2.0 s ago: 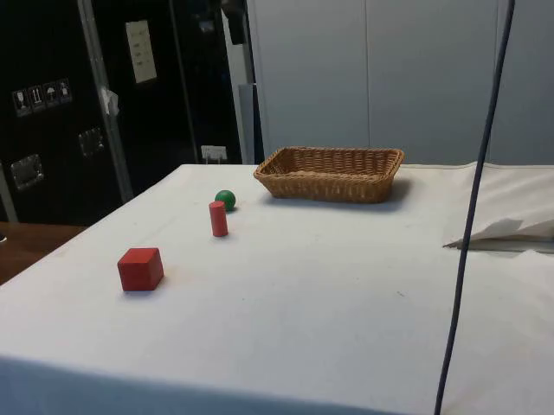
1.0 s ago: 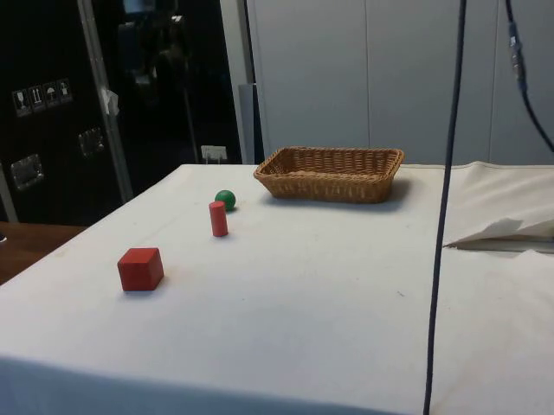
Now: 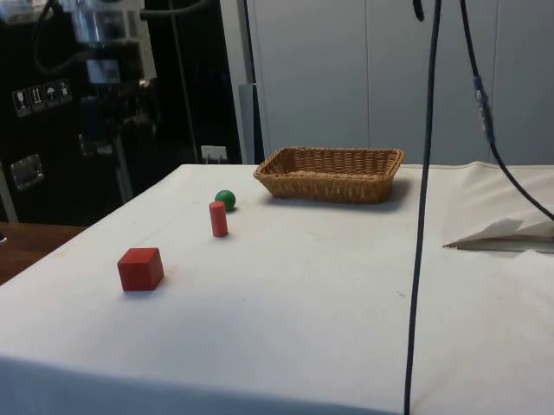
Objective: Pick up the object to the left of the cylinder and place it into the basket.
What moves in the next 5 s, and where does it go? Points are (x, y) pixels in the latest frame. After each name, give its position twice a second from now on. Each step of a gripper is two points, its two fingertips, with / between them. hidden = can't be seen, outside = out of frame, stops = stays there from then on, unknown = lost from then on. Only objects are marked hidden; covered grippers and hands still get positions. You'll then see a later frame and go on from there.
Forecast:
red cube: (141, 269) (141, 269) (141, 269) (141, 269) (141, 269) (141, 269) (142, 262) (139, 238) (143, 211) (149, 183) (158, 177)
robot gripper: (106, 166)/(148, 144) (106, 205)/(146, 181) (116, 238)/(147, 211) (117, 265)/(145, 235) (129, 270)/(151, 239) (129, 280)/(149, 252) (131, 274)/(145, 254) (127, 251)/(142, 230) (131, 223)/(146, 204) (137, 194)/(152, 176) (147, 187)/(162, 170)

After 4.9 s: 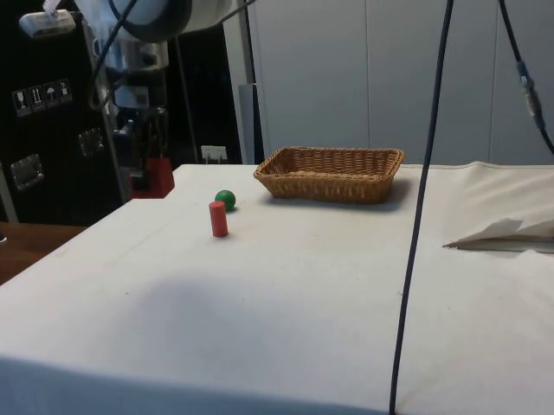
red cube: (151, 178) (185, 173) (215, 167) (234, 160) (253, 153) (269, 147) (281, 141) (301, 137) (308, 144) (312, 153) (316, 160)
robot gripper: (140, 188)/(155, 171) (176, 182)/(189, 167) (207, 176)/(217, 162) (227, 170)/(236, 156) (247, 163)/(255, 149) (263, 155)/(271, 143) (275, 149)/(283, 138) (295, 145)/(302, 134) (303, 152)/(310, 140) (308, 161)/(314, 149) (312, 168)/(317, 156)

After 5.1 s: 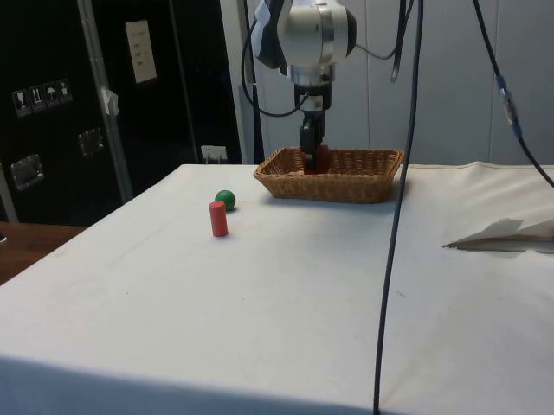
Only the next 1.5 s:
robot gripper: (312, 168)/(317, 156) (309, 169)/(319, 148) (294, 157)/(305, 137) (266, 146)/(278, 127)

